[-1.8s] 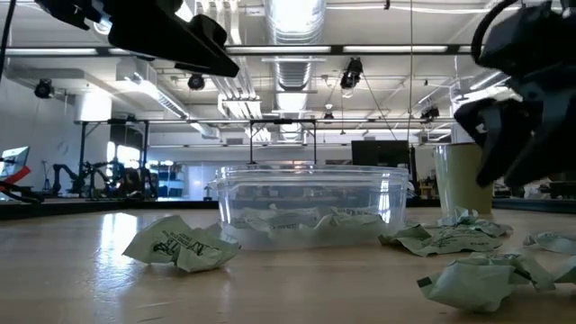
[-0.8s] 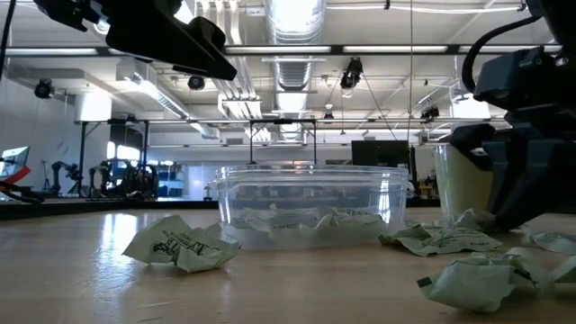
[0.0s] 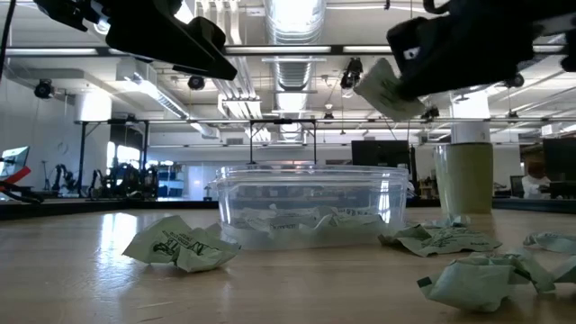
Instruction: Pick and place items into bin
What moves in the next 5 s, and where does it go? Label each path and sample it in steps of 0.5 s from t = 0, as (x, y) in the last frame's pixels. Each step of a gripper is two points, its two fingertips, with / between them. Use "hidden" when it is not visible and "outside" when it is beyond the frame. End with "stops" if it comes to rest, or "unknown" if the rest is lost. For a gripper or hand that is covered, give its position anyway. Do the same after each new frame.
crumpled pale green wrapper: (389, 91) (372, 60) (333, 137) (329, 214) stops
robot's left gripper: (233, 74)/(214, 66) (233, 74)/(214, 66) (233, 75)/(214, 67) (229, 83)/(211, 75) (206, 85)/(188, 83) (218, 160)/(214, 165) (236, 176)/(233, 175) (245, 214)/(241, 216) (243, 216)/(241, 217) (246, 197)/(245, 197) (249, 123)/(249, 123)
robot's right gripper: (396, 94)/(395, 94) (381, 66)/(380, 66) (344, 141)/(343, 141) (352, 132)/(336, 130) (403, 93)/(378, 95) (415, 103)/(392, 105) (422, 110)/(399, 112) (422, 112)/(401, 113) (422, 112)/(402, 114) (425, 118)/(406, 119) (428, 123)/(409, 123)

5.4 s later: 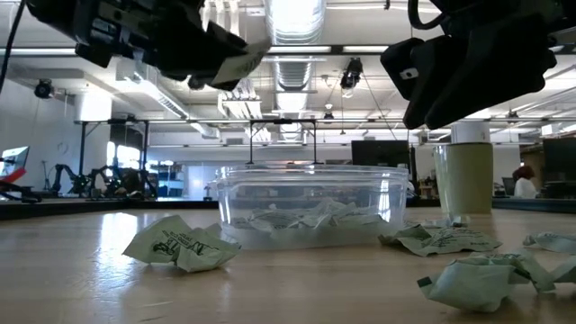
crumpled pale green wrapper: (241, 63) (281, 108) (308, 159) (321, 204) stops
crumpled pale green wrapper: (553, 243) (553, 243) (553, 243) (553, 243) (553, 243) (553, 243) (553, 243) (547, 242) (532, 230) (517, 203) (520, 203)
robot's left gripper: (254, 67)/(253, 67) (297, 109)/(296, 108) (299, 118)/(288, 116) (298, 126)/(280, 124) (295, 130)/(277, 128) (295, 130)/(277, 128) (296, 129)/(278, 127) (296, 129)/(278, 127) (297, 125)/(280, 123) (283, 98)/(275, 96) (257, 96)/(250, 92)
robot's right gripper: (428, 126)/(412, 126) (435, 137)/(421, 137) (436, 139)/(424, 139) (555, 165)/(533, 168) (551, 187)/(518, 189) (567, 210)/(517, 212) outside/(536, 232) (569, 254)/(522, 247) (524, 239)/(518, 238) (473, 182)/(471, 181) (526, 213)/(516, 213)

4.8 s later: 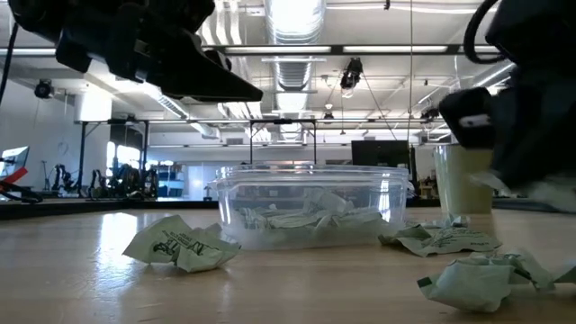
crumpled pale green wrapper: (514, 187) (529, 226) (529, 233) (522, 233) (490, 202) (416, 125) (359, 102) (339, 114) (338, 145) (341, 179) (342, 202)
robot's left gripper: (261, 97)/(253, 94) (257, 95)/(250, 91) (257, 95)/(249, 91) (257, 95)/(249, 91) (257, 95)/(249, 91) (256, 98)/(248, 94) (256, 98)/(248, 94) (255, 99)/(247, 96) (255, 99)/(247, 96) (248, 110)/(238, 107) (247, 144)/(243, 149)
robot's right gripper: (503, 188)/(500, 188) (539, 223)/(511, 221) (525, 231)/(492, 227) (511, 229)/(505, 229) (481, 200)/(481, 200) (410, 121)/(410, 121) (349, 92)/(349, 92) (335, 118)/(335, 118) (337, 113)/(331, 112) (348, 116)/(334, 113) (369, 108)/(359, 108)

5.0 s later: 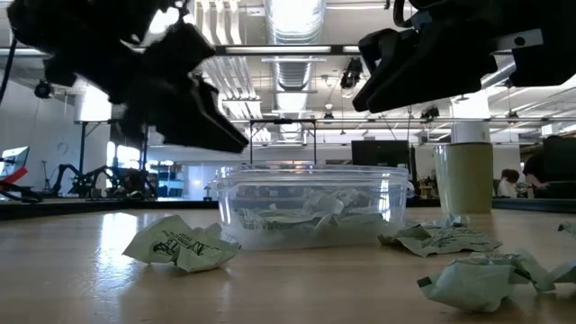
crumpled pale green wrapper: hidden hidden hidden hidden hidden hidden hidden (288, 157) (276, 109) (280, 97) (281, 112)
robot's left gripper: (247, 144)/(243, 149) (269, 187)/(267, 191) (274, 185)/(272, 187) (280, 204)/(278, 207) (277, 216)/(275, 219) (277, 216)/(276, 218) (278, 207)/(278, 207) (280, 172)/(280, 172) (263, 115)/(263, 115) (271, 93)/(271, 93) (275, 128)/(275, 128)
robot's right gripper: (369, 108)/(359, 108) (369, 109)/(359, 108) (368, 109)/(360, 109) (375, 117)/(365, 116) (375, 117)/(365, 116) (375, 118)/(366, 117) (378, 122)/(369, 121) (383, 129)/(373, 128) (397, 148)/(388, 146) (429, 153)/(422, 153) (456, 167)/(449, 166)

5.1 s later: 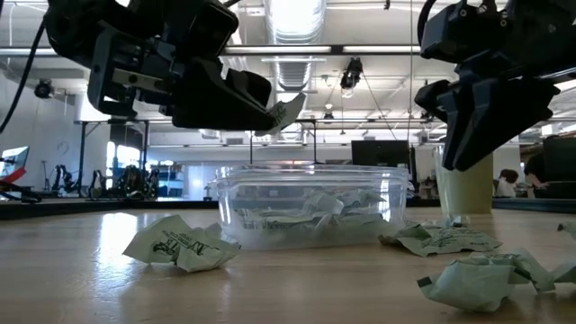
crumpled pale green wrapper: (281, 115) (270, 202) stops
small crumpled green wrapper: (450, 221) (450, 221) (450, 221) (449, 221) (446, 220) (444, 217) (442, 208) (418, 172) (391, 129) (360, 97) (356, 147)
robot's left gripper: (272, 128)/(272, 128) (280, 132)/(263, 130) (284, 128)/(264, 125) (284, 128)/(264, 125) (284, 128)/(264, 125) (283, 128)/(263, 126) (283, 129)/(263, 126) stops
robot's right gripper: (457, 168)/(450, 168) (467, 179)/(461, 178) (467, 190)/(453, 189) (475, 223)/(445, 217) (461, 222)/(443, 217) (456, 222)/(453, 221) (452, 216)/(452, 216) (424, 167)/(424, 167) (398, 128)/(398, 128) (367, 104)/(367, 104) (360, 130)/(359, 129)

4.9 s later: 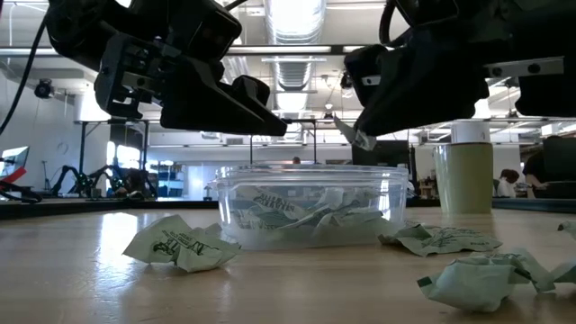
small crumpled green wrapper: (355, 134) (360, 198) stops
crumpled pale green wrapper: (178, 245) (178, 245) (178, 245) (178, 245) (178, 245) (178, 245) (178, 245) (180, 245) (179, 239) (194, 219) (234, 185)
robot's left gripper: (284, 133)/(266, 131) (284, 133)/(266, 131) (281, 136)/(262, 134) (223, 87)/(184, 76) (187, 131)/(131, 125) (171, 198)/(125, 202) (175, 243)/(127, 257) (180, 240)/(133, 253) (169, 243)/(149, 250) (152, 245)/(152, 245) (211, 144)/(211, 144)
robot's right gripper: (362, 132)/(362, 132) (367, 129)/(354, 128) (396, 91)/(377, 94) (444, 111)/(428, 115) (458, 125)/(439, 129) (456, 125)/(441, 128) stops

